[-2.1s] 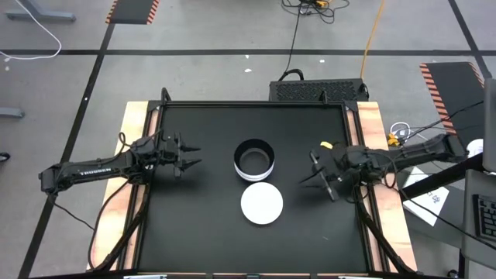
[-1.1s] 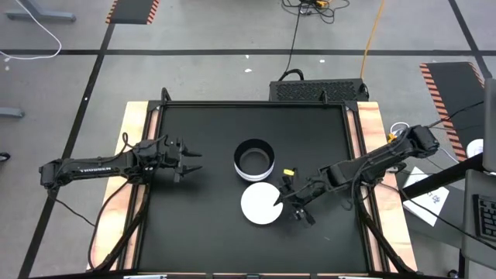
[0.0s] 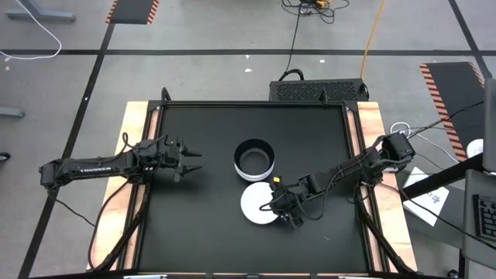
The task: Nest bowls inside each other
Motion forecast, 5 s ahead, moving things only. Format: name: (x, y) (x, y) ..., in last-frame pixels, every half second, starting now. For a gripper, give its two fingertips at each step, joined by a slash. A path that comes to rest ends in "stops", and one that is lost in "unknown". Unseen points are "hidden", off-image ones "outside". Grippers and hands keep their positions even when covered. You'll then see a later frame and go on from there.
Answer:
white bowl: (261, 203) (264, 194) (263, 197) (279, 172) (287, 155) (282, 137) (264, 136) (257, 141) (258, 146) stops
right gripper: (269, 204)/(277, 222) (270, 210)/(272, 215) (270, 215)/(272, 219) (287, 191)/(288, 194) (293, 174)/(294, 176) (288, 156)/(289, 160) (269, 151)/(268, 156) (260, 154)/(259, 159) (259, 156)/(259, 161) stops

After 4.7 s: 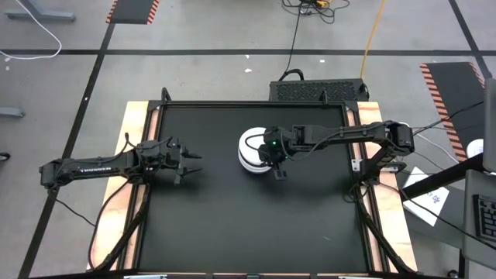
right gripper: (258, 157)/(259, 164) (258, 151)/(260, 164) (257, 151)/(259, 163) (262, 144)/(263, 156) (267, 141)/(267, 152) (269, 146)/(269, 157) (269, 148)/(270, 158) (270, 148)/(270, 158) (273, 147)/(273, 157) (289, 150)/(290, 160) (300, 153)/(300, 162)

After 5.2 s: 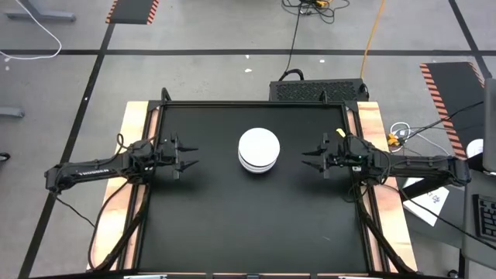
left gripper: (198, 149)/(199, 160) (199, 149)/(200, 161) (198, 147)/(199, 159) (199, 156)/(199, 168) (200, 155)/(200, 167) (200, 154)/(201, 166) (200, 154)/(201, 166) (200, 155)/(201, 167) (201, 158)/(201, 170) (201, 160)/(201, 172) (201, 164)/(200, 170)
right gripper: (301, 153)/(301, 161) (303, 154)/(302, 161) (304, 153)/(304, 160) (301, 165)/(301, 173) (299, 169)/(299, 176) (298, 164)/(298, 172) (298, 158)/(298, 166) (300, 155)/(300, 162) (305, 157)/(305, 163) (309, 162)/(309, 167) (311, 164)/(311, 168)

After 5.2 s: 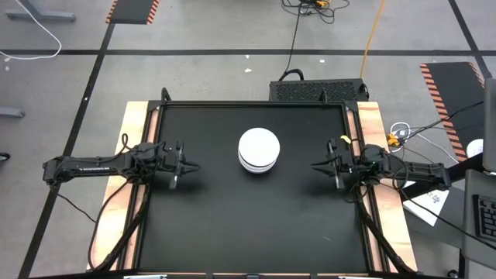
left gripper: (200, 165)/(200, 168) (199, 170)/(199, 171) (196, 174)/(196, 176) stops

